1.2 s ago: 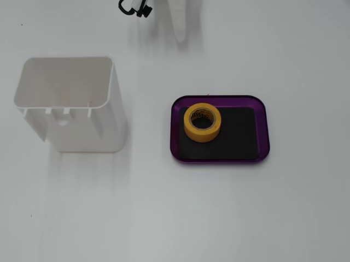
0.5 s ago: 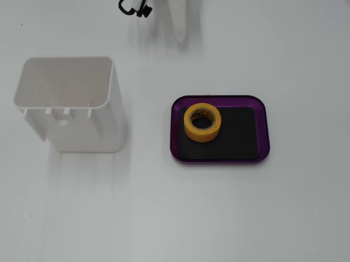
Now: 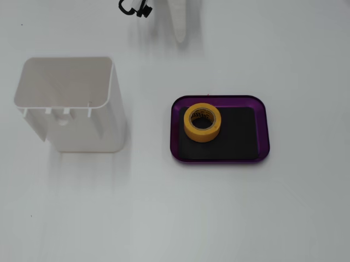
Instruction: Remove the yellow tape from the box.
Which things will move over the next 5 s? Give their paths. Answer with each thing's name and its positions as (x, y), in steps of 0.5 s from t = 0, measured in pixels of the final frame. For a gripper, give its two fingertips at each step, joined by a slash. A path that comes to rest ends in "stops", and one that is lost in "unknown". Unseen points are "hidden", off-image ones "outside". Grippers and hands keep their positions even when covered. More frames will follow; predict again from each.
yellow tape roll: (202, 122) (202, 122) (202, 122) (202, 122) (202, 122) (202, 122) (202, 122) (202, 121) (198, 116) (201, 50) (194, 39)
white robot gripper: (180, 42)/(180, 40) (179, 33)/(179, 33) (194, 38)/(193, 40) (219, 78)/(217, 78) (213, 102)/(212, 95) (204, 117)/(204, 102) (199, 122)/(200, 105) (198, 123)/(200, 108) (197, 114)/(198, 107) (200, 48)/(200, 43) (192, 37)/(192, 32)

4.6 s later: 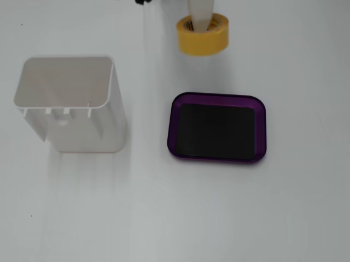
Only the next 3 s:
yellow tape roll: (202, 34) (191, 40) (194, 51) (199, 57) stops
white robot gripper: (201, 32)/(200, 27) (190, 38)/(190, 33) (192, 47)/(192, 42) (201, 32)/(201, 36) (178, 35)/(178, 39) (159, 45)/(160, 45) (160, 44)/(161, 42)

